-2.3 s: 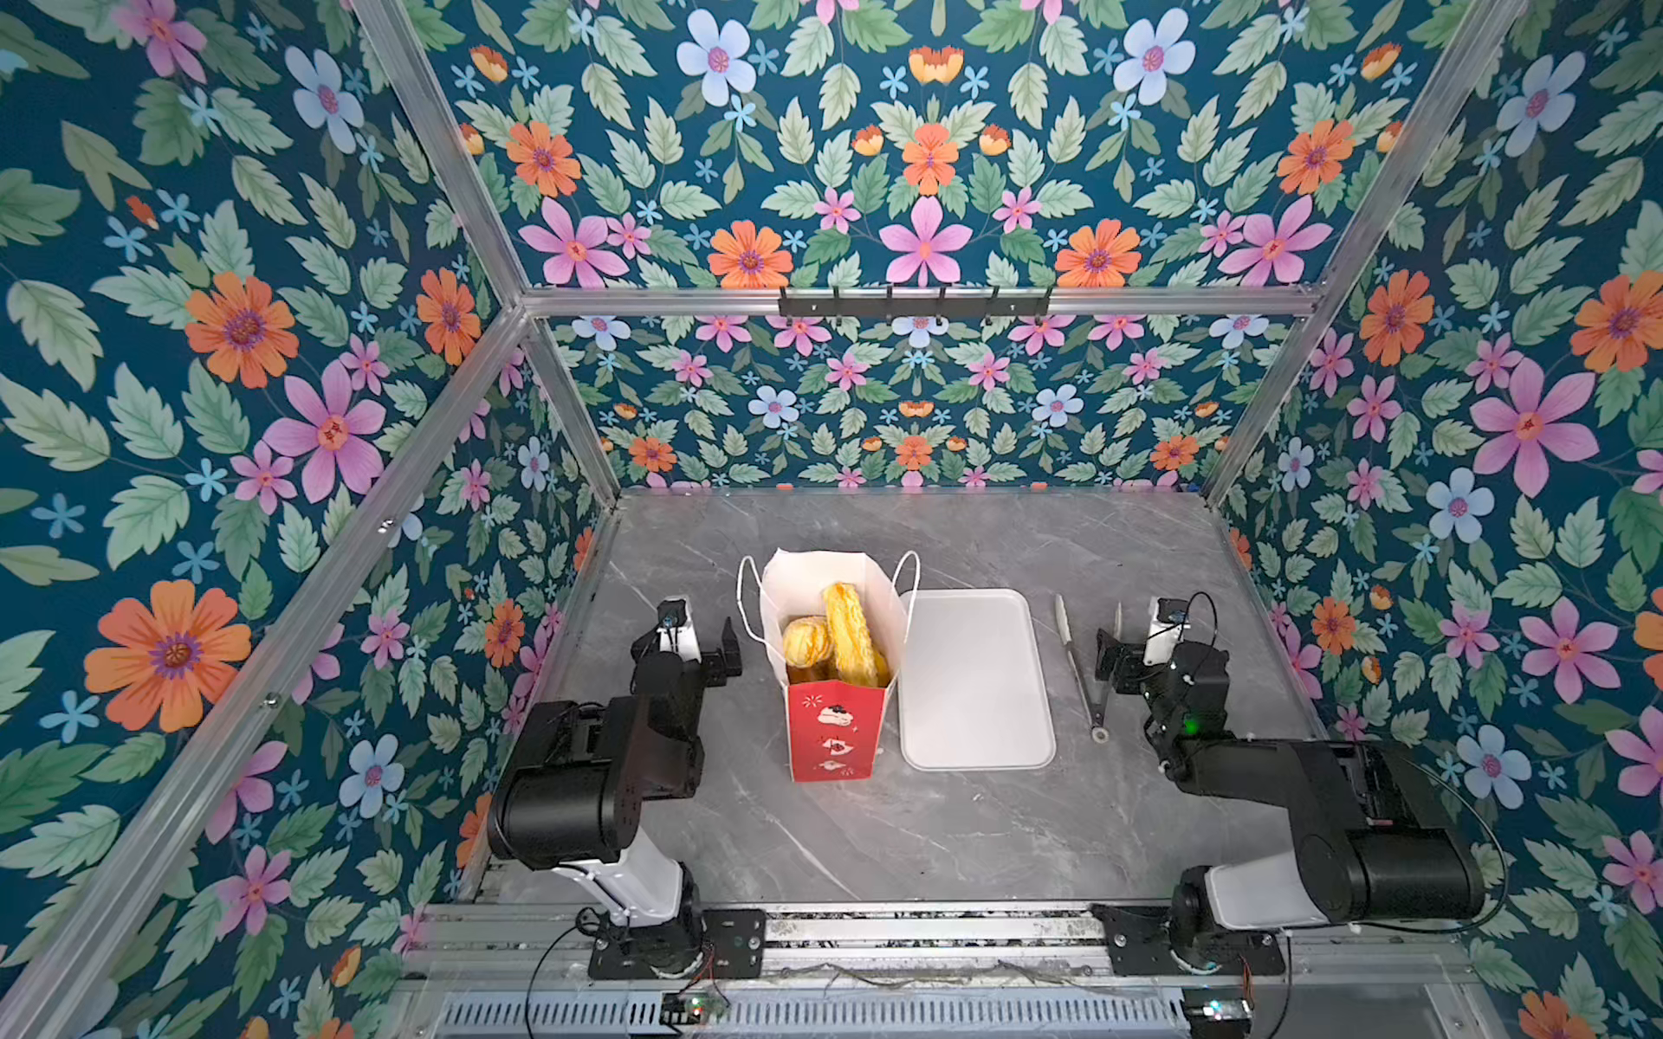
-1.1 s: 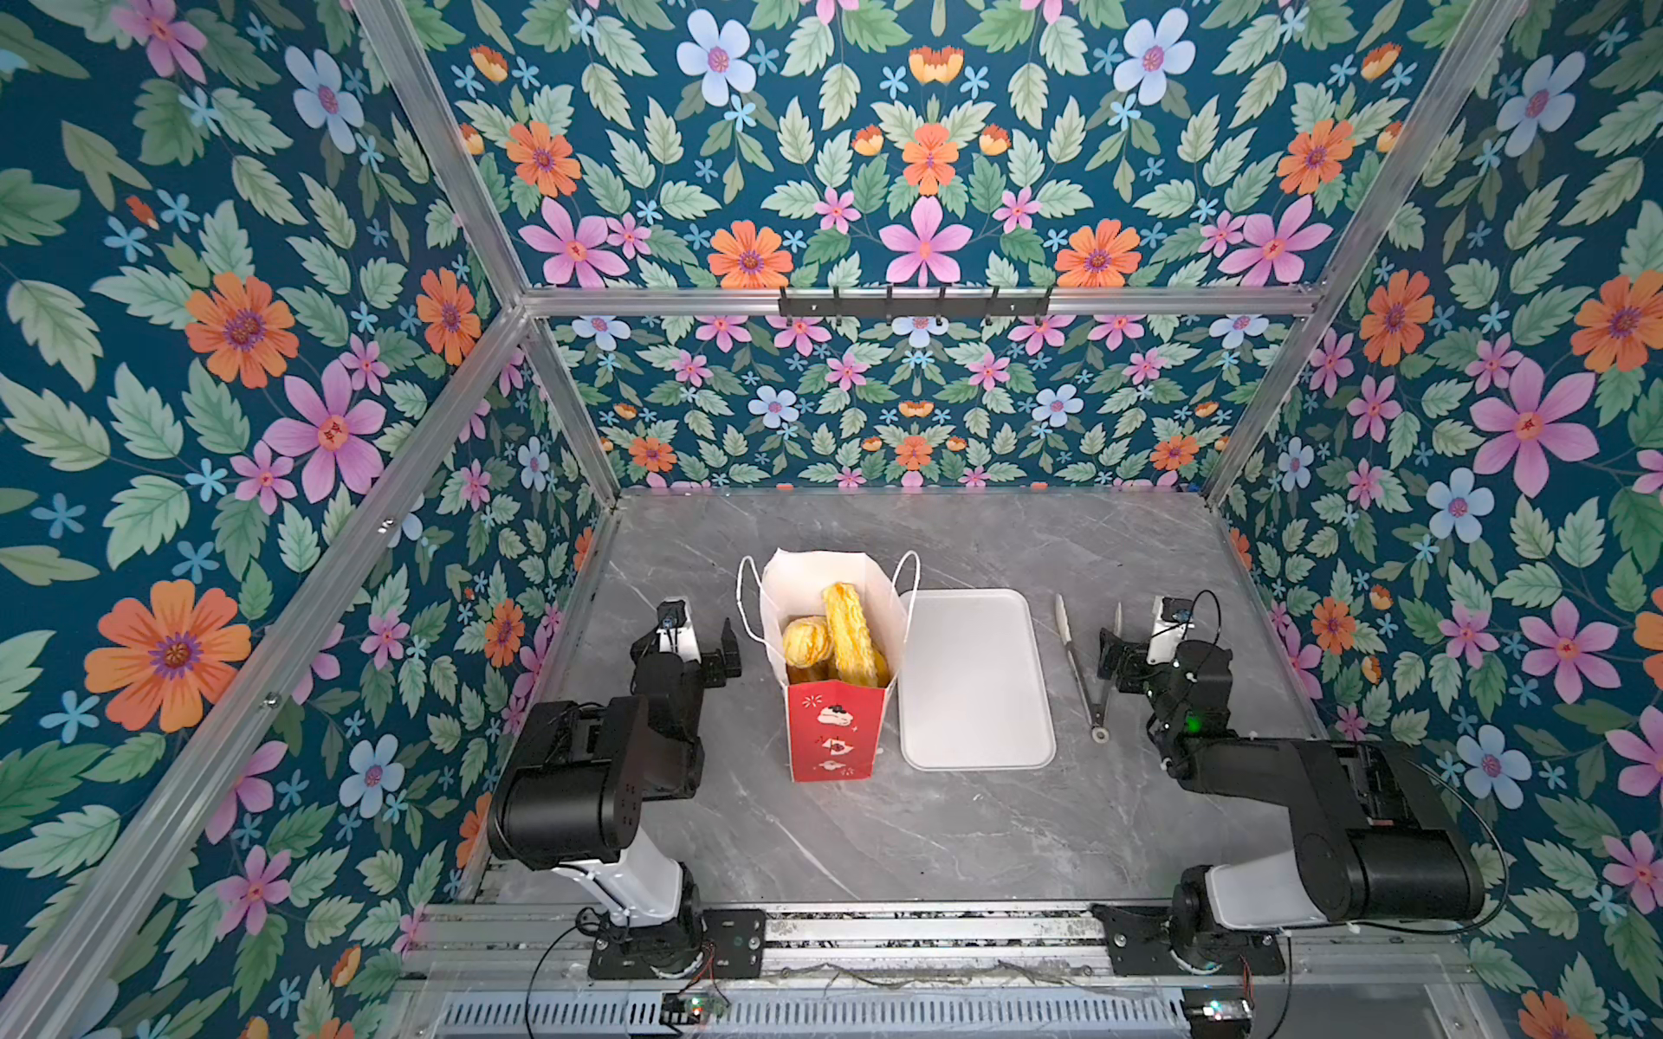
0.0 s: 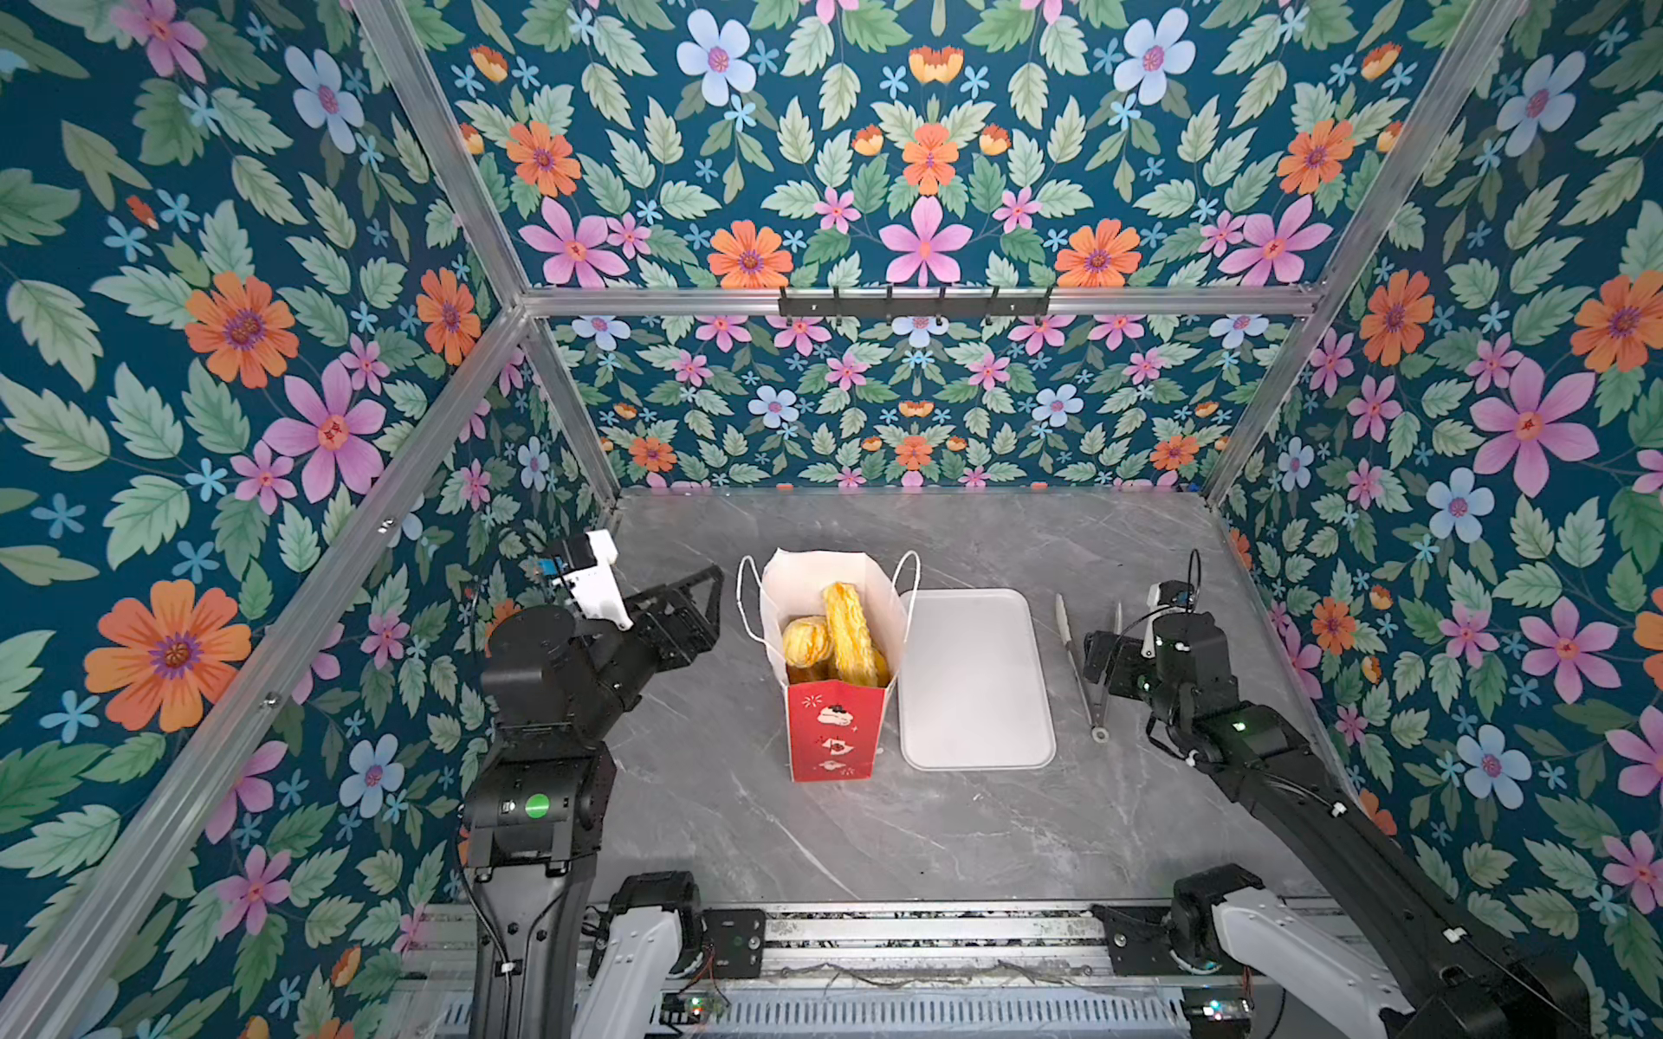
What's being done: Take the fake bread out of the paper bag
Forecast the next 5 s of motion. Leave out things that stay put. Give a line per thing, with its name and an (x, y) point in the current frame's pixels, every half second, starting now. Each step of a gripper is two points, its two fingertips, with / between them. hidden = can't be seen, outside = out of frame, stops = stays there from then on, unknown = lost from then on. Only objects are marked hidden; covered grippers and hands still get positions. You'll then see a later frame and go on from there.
red and white paper bag: (834, 665) (834, 665) (834, 665) (831, 663) (819, 647) (801, 614) (816, 600) (834, 608) (839, 615) (850, 624) (846, 635)
long bread loaf: (850, 636) (850, 636) (850, 636) (848, 635) (837, 621) (817, 588) (838, 580) (861, 592) (869, 601) (879, 615) (880, 627)
metal tongs with white tips: (1089, 665) (1089, 665) (1089, 665) (1089, 665) (1089, 665) (1089, 665) (1089, 665) (1097, 665) (1093, 669) (1032, 705) (972, 719)
robot's left gripper: (673, 587)/(722, 573) (723, 637)/(768, 630) (750, 630)/(800, 622) (757, 611)/(784, 604) (775, 604)/(776, 604) (768, 549)/(768, 549) (817, 546)/(817, 546) (862, 570)/(862, 570) (868, 577)/(868, 577) (883, 594)/(883, 594) (886, 610)/(886, 610)
robot's right gripper: (1088, 640)/(1153, 653) (1084, 658)/(1148, 672) (1079, 666)/(1143, 679) (1079, 677)/(1143, 690) (1079, 677)/(1144, 690) (1107, 663)/(1173, 683) (1081, 675)/(1143, 692) (1080, 689)/(1120, 697) (1095, 701)/(1102, 703) (1026, 723)/(1036, 722) (970, 757)/(980, 756)

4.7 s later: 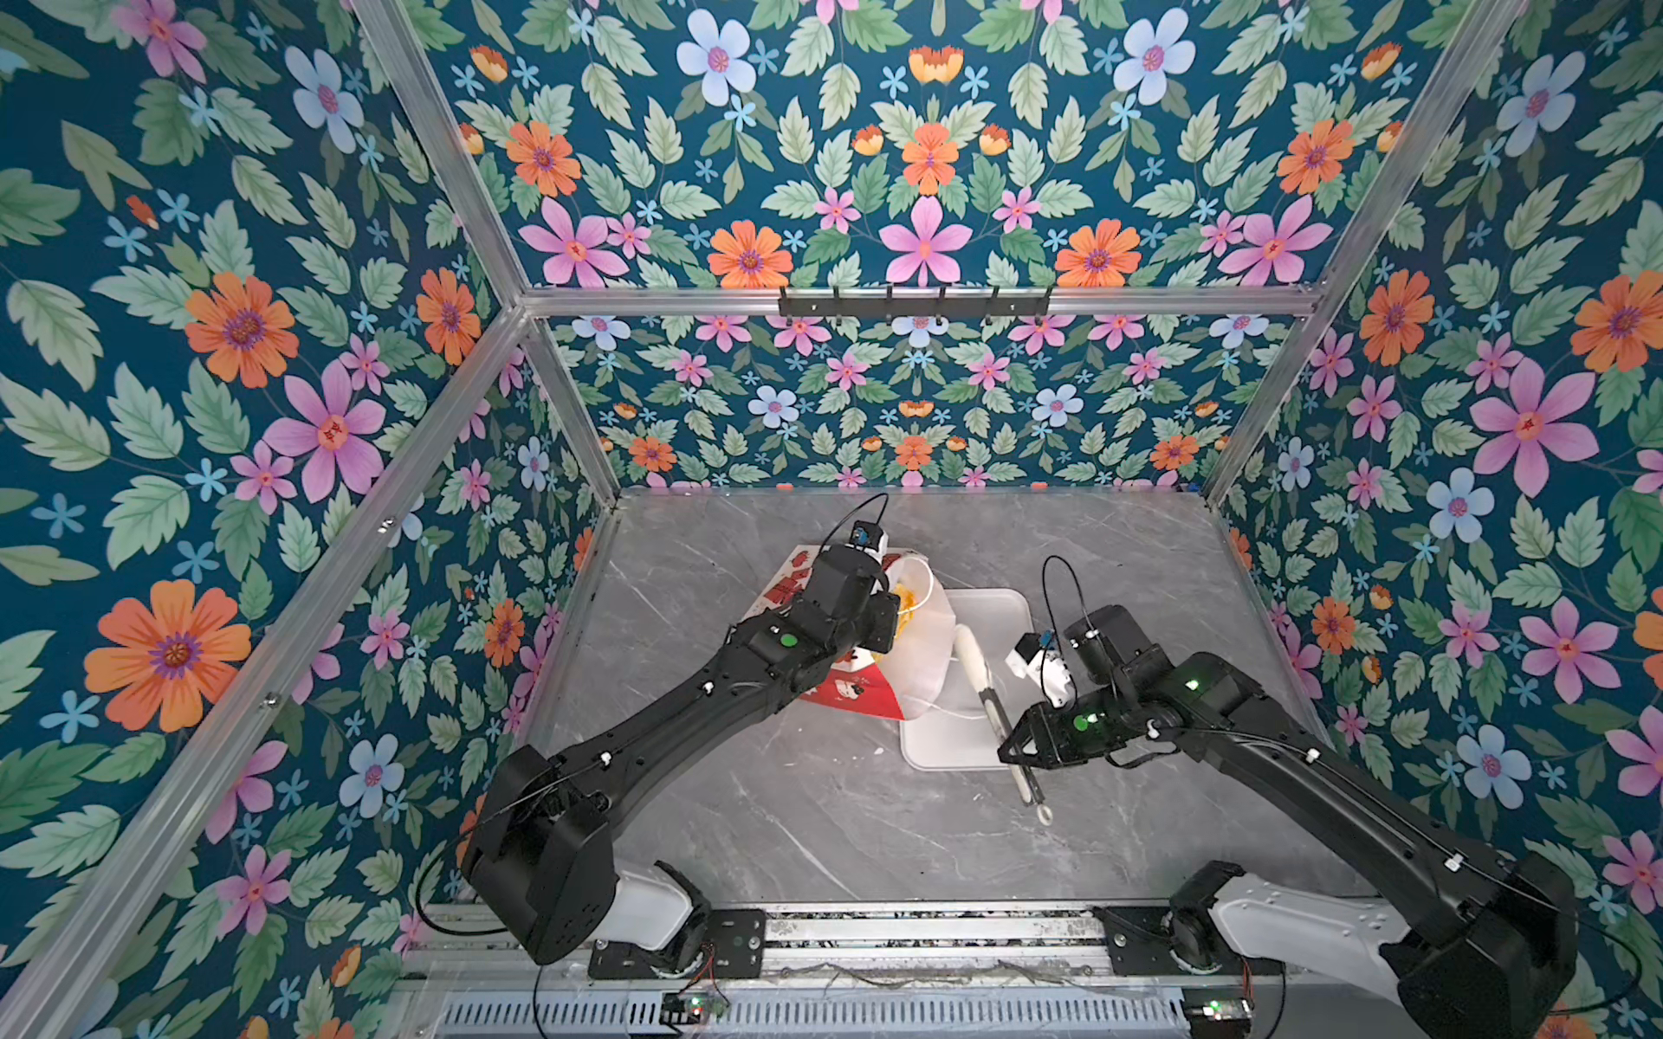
red and white paper bag: (855, 629) (839, 639) (837, 642) (837, 640) (835, 637) (834, 639) (825, 628) (800, 628) (779, 637) (772, 644) (766, 647)
long bread loaf: (883, 621) (878, 631) (878, 634) (876, 634) (876, 630) (876, 626) (916, 626) (994, 590) (1017, 594) (1003, 607) (990, 634)
metal tongs with white tips: (1003, 722) (951, 717) (946, 712) (946, 686) (942, 665) (945, 665) (993, 658) (1059, 626) (1067, 626) (1036, 637) (1011, 660)
robot's left gripper: (884, 598)/(884, 598) (885, 614)/(885, 614) (883, 618)/(883, 618) (879, 621)/(879, 621) (881, 618)/(881, 618) (875, 607)/(875, 607) (867, 587)/(867, 587) (847, 593)/(847, 593) (821, 608)/(821, 608) (808, 611)/(808, 611) (803, 609)/(803, 609)
robot's right gripper: (1001, 755)/(1010, 754) (951, 745)/(963, 744) (948, 731)/(963, 730) (956, 706)/(973, 708) (946, 683)/(962, 686) (945, 680)/(953, 681) (993, 683)/(1003, 684) (1063, 664)/(1076, 663) (1083, 656)/(1098, 654) (1051, 658)/(1065, 654) (1010, 689)/(1024, 686)

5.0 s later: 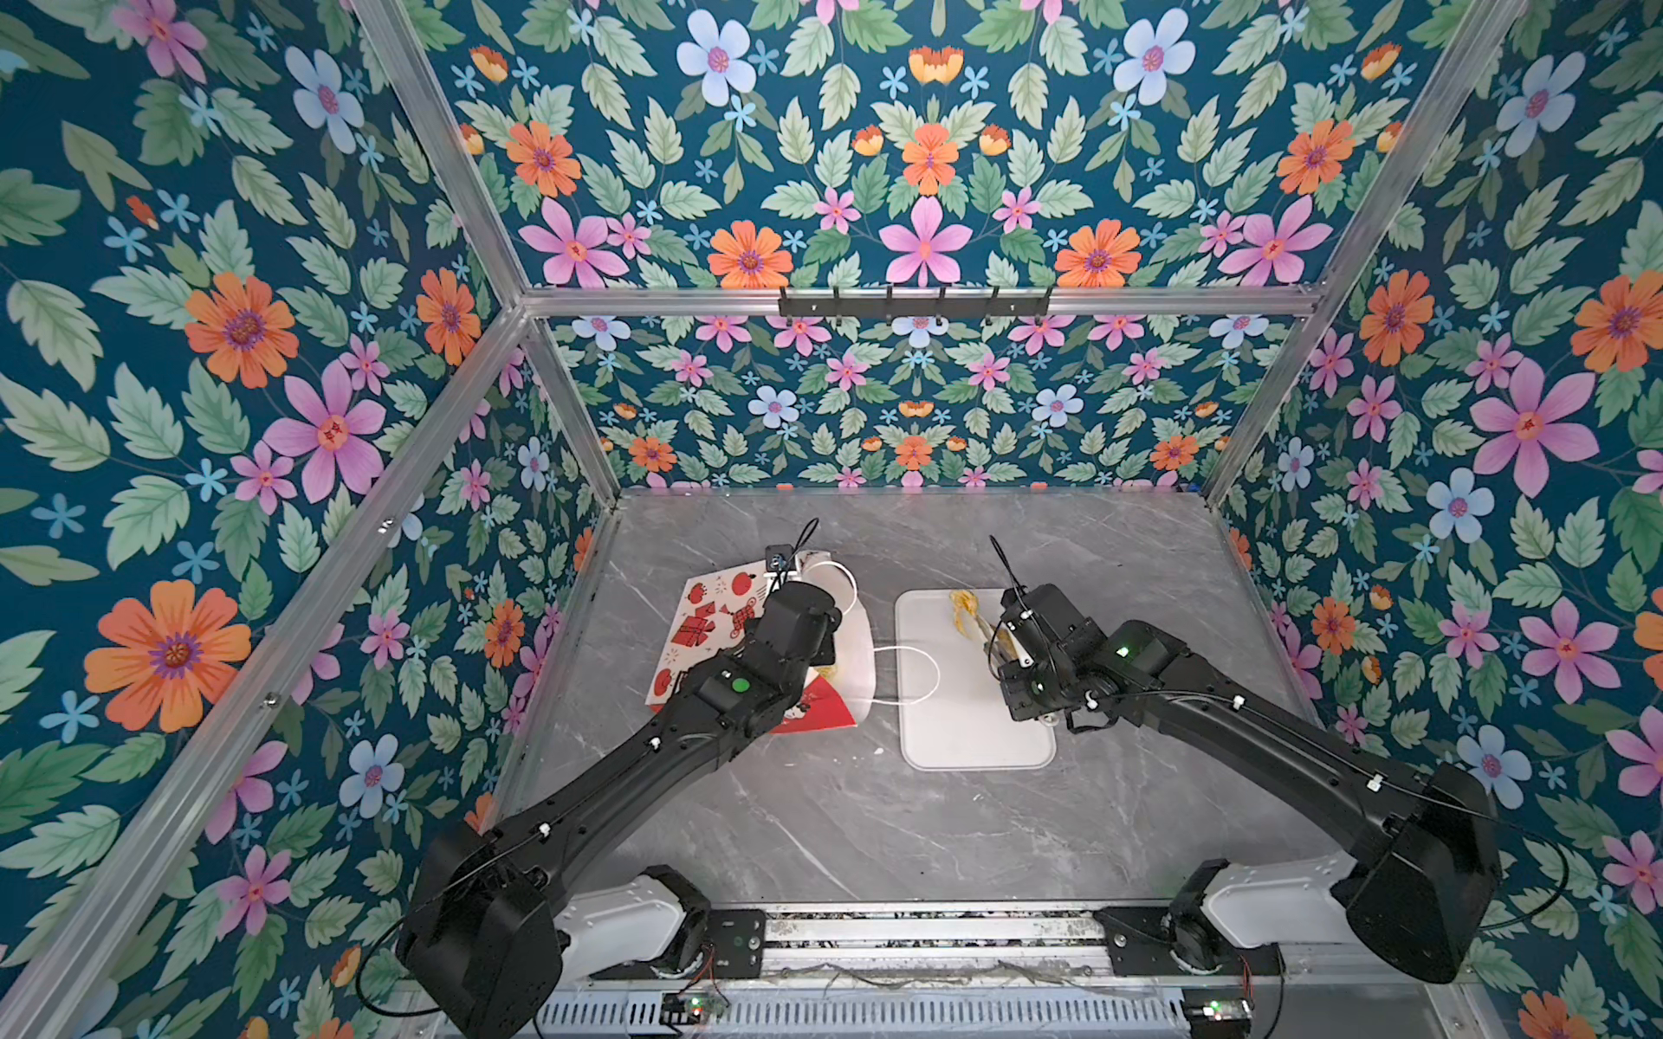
long bread loaf: (990, 634) (980, 662) (982, 657) (962, 665) (963, 659) (964, 657) (964, 657) (964, 657) (964, 657) (962, 653) (961, 630)
metal tongs with white tips: (1011, 660) (1006, 701) (1013, 709) (997, 718) (992, 770) (990, 787) (990, 788) (994, 783) (1012, 750) (997, 714) (990, 682)
robot's right gripper: (1010, 689)/(1024, 686) (999, 724)/(1024, 719) (1001, 726)/(1029, 723) (992, 727)/(1022, 725) (1005, 748)/(1035, 747) (979, 798)/(1022, 794) (973, 813)/(1021, 811) (981, 812)/(1009, 811) (1006, 779)/(1027, 777) (985, 746)/(1000, 744) (979, 707)/(992, 705)

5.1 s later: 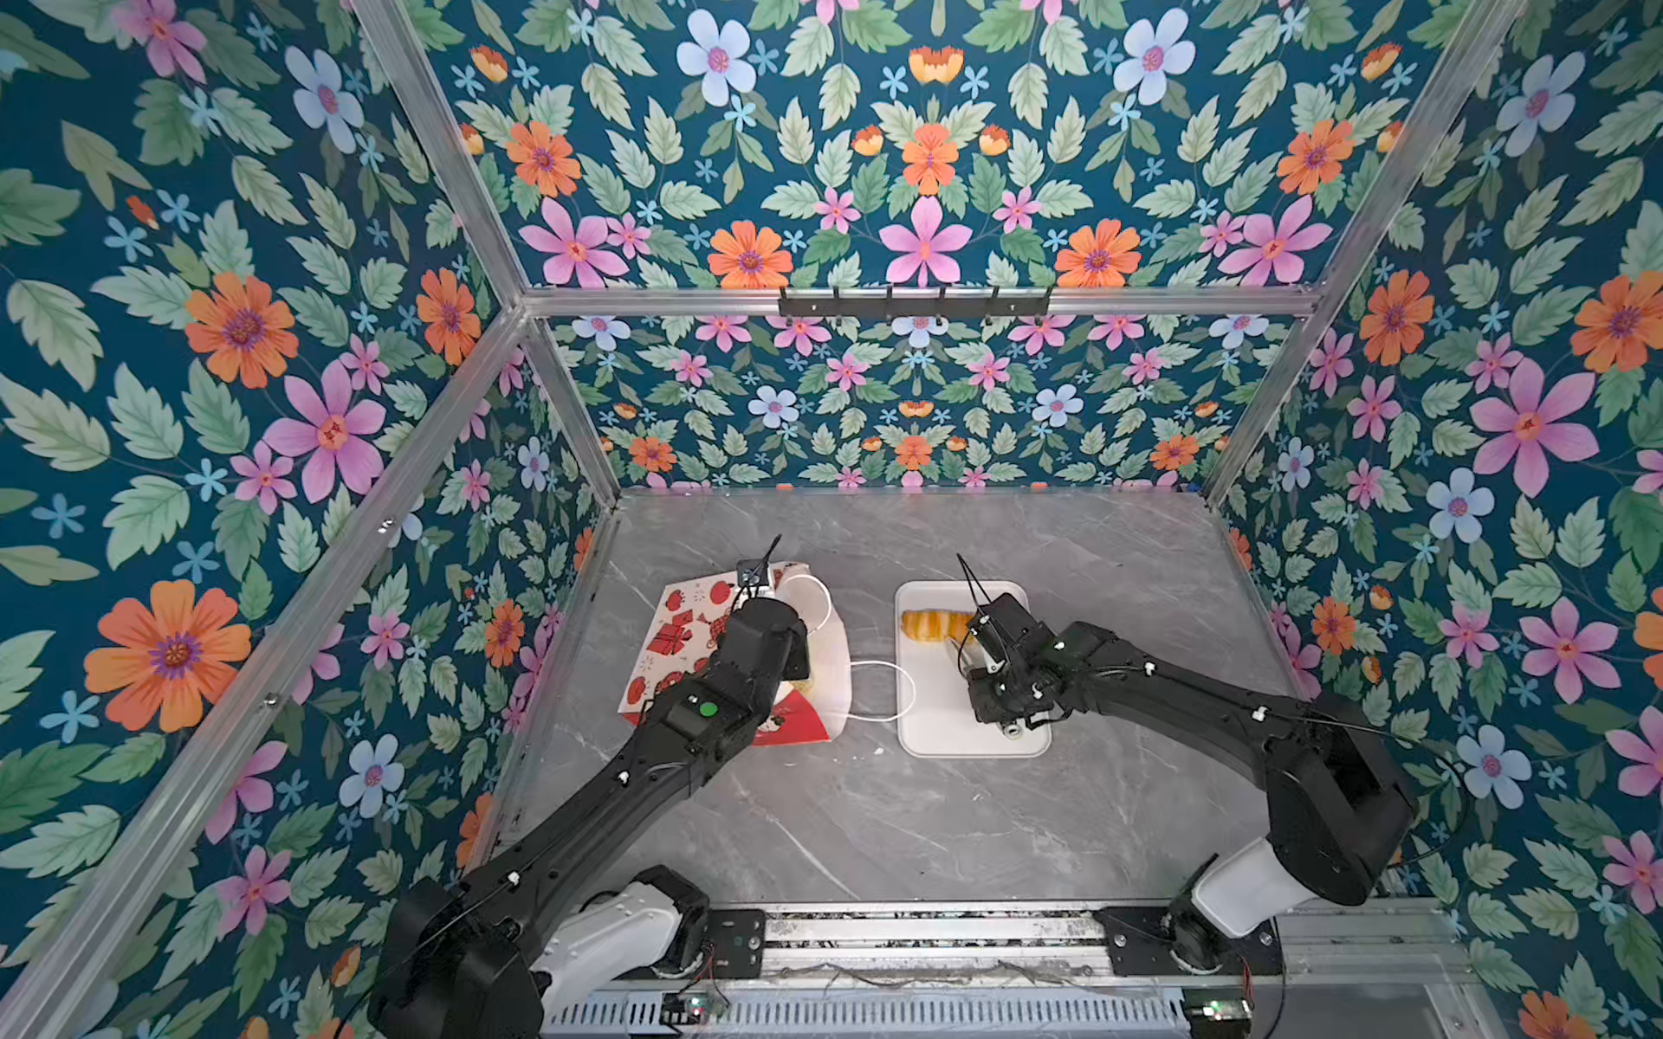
red and white paper bag: (741, 657) (749, 652) (780, 623) stops
short bread roll: (777, 683) (783, 678) (811, 652) hidden hidden hidden hidden hidden (990, 649) (994, 661) (984, 677)
metal tongs with white tips: (990, 678) (981, 674) (974, 681) (918, 685) (886, 676) (868, 675) (870, 677) (942, 688) (1015, 698) (1034, 715) (1021, 737)
robot's left gripper: (782, 621)/(782, 621) (795, 624)/(795, 624) (829, 596)/(829, 596) (832, 601)/(832, 601) (832, 602)/(832, 602) (836, 602)/(836, 602) (837, 603)/(837, 603) (835, 600)/(835, 600) (829, 594)/(829, 594) stops
robot's right gripper: (979, 704)/(993, 702) (973, 687)/(991, 685) (960, 700)/(978, 697) (904, 702)/(927, 697) (886, 692)/(911, 690) (874, 693)/(895, 693) (874, 696)/(888, 697) (905, 687)/(918, 685) (1016, 723)/(1032, 718) (1044, 736)/(1059, 728) (1019, 759)/(1038, 748)

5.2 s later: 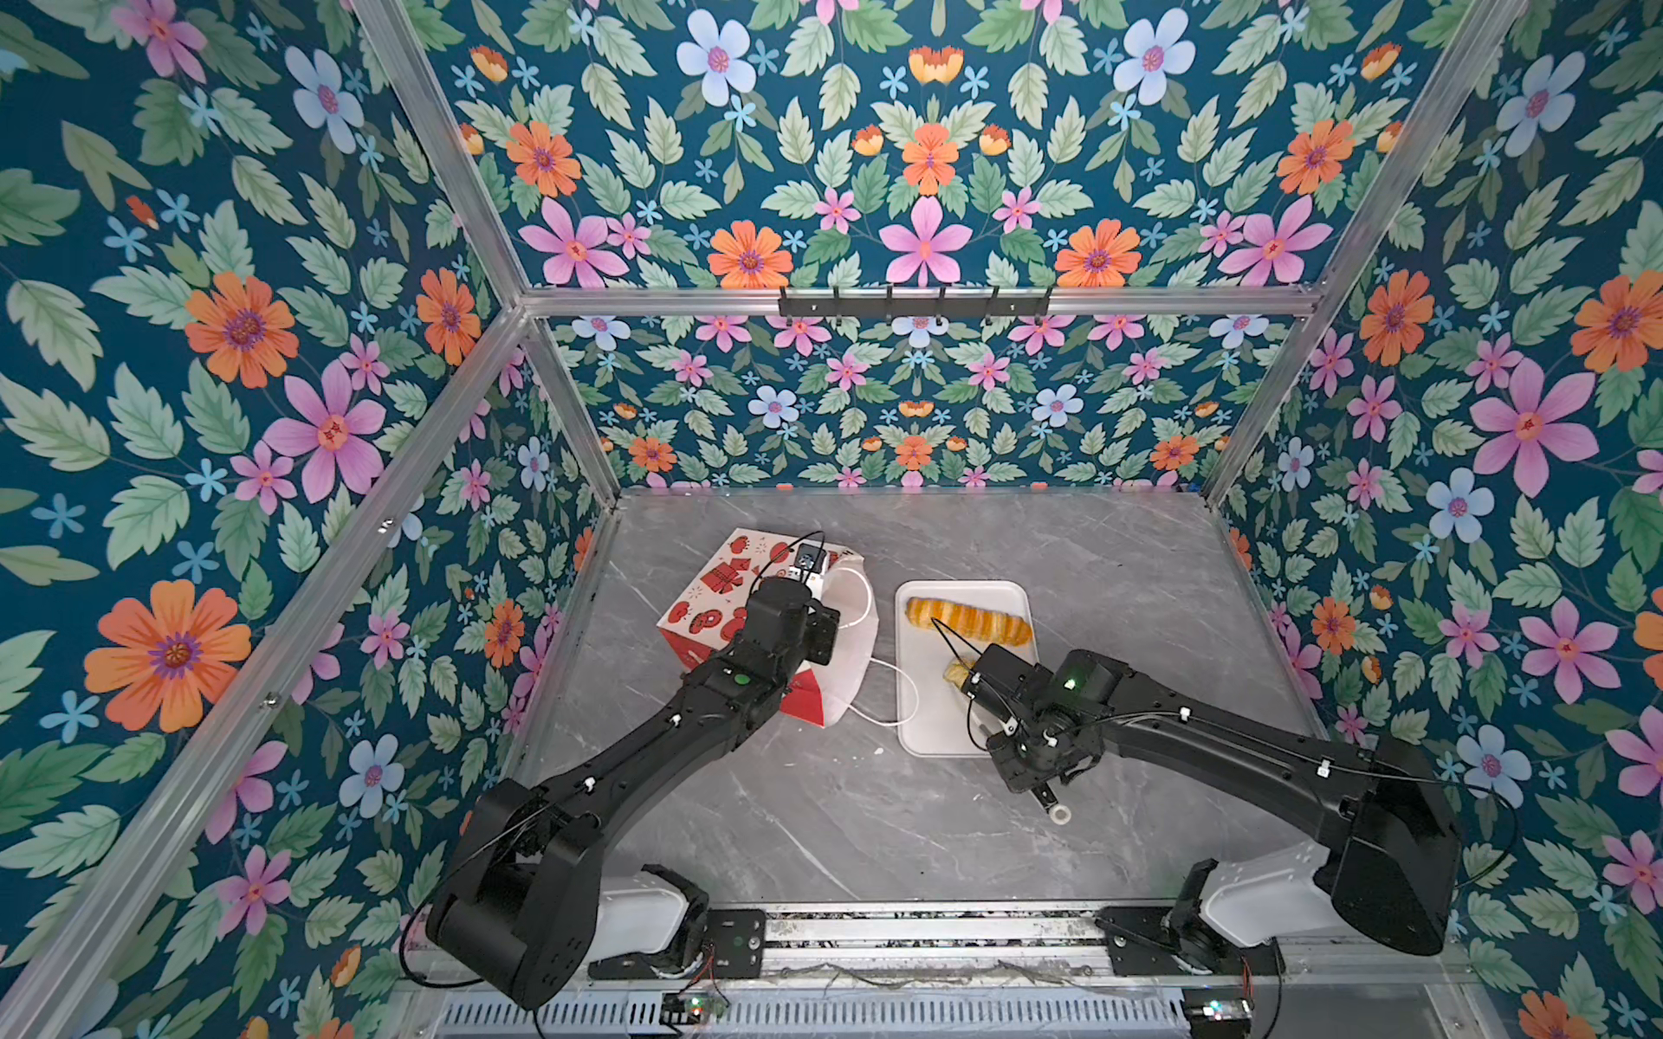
short bread roll: (980, 683) (967, 696) (967, 704) (983, 690) (1000, 673) (1003, 667) (1003, 661) (1003, 655) hidden hidden hidden
metal tongs with white tips: (1016, 745) (1008, 761) (1006, 763) (1023, 753) (1025, 735) (968, 713) (901, 695) (873, 679) (851, 673) (870, 675) (922, 684)
robot's right gripper: (1011, 774)/(1033, 763) (1000, 789)/(1022, 781) (998, 776)/(1016, 771) (1009, 789)/(1026, 786) (1028, 753)/(1045, 751) (957, 741)/(972, 737) (887, 707)/(902, 705) (864, 688)/(883, 688) (847, 682)/(865, 682) (865, 668)/(877, 668) (920, 715)/(932, 714)

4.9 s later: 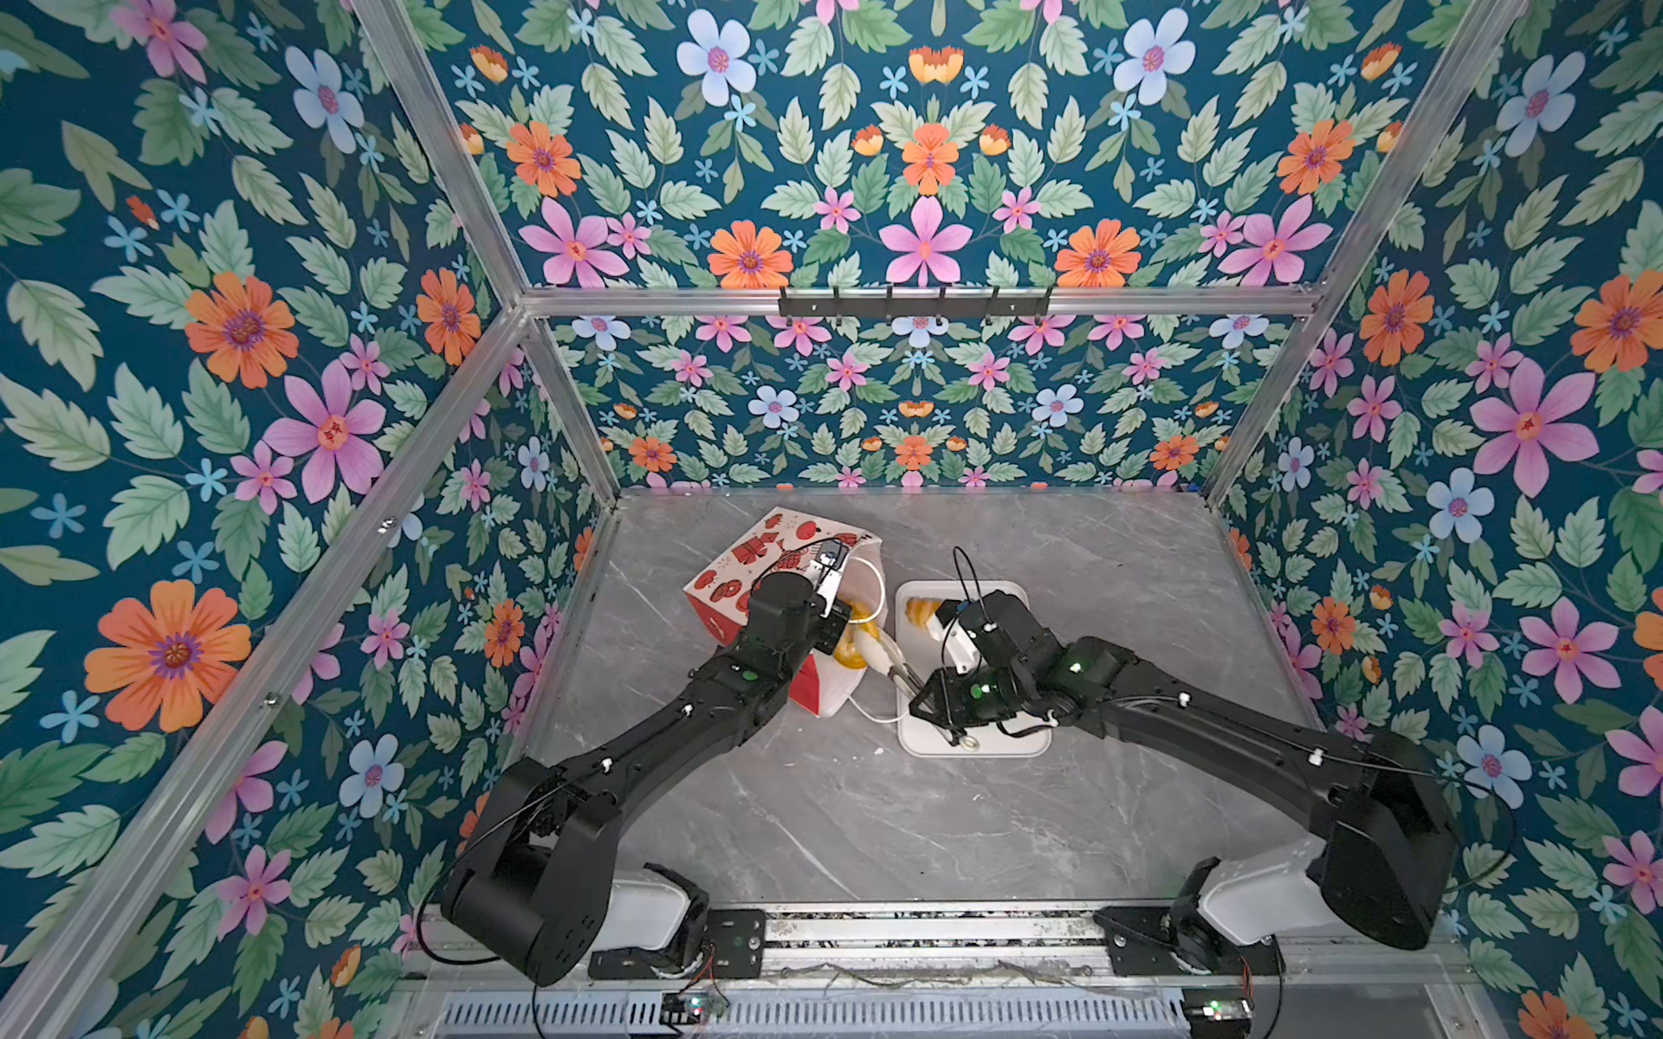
short bread roll: hidden hidden (1002, 665) (1001, 665) (1003, 667) (998, 666) (996, 666) (1000, 670) (997, 665) (995, 650) (995, 631)
ring-shaped bread: (852, 636) (911, 656) (942, 669) (935, 673) (933, 675) (931, 663) (930, 650) stops
metal tongs with white tips: (915, 681) (970, 708) (1003, 726) (1004, 727) (1010, 712) (999, 721) (989, 723) (992, 719) (1031, 726) (1056, 717) (1058, 699)
robot's right gripper: (912, 707)/(924, 706) (984, 739)/(996, 739) (984, 748)/(996, 750) (981, 737)/(1006, 742) (999, 734)/(1017, 736) (983, 775)/(999, 777) (973, 736)/(990, 737) (985, 734)/(1003, 733) (1046, 776)/(1068, 778) (1042, 729)/(1063, 734) (1039, 718)/(1060, 723)

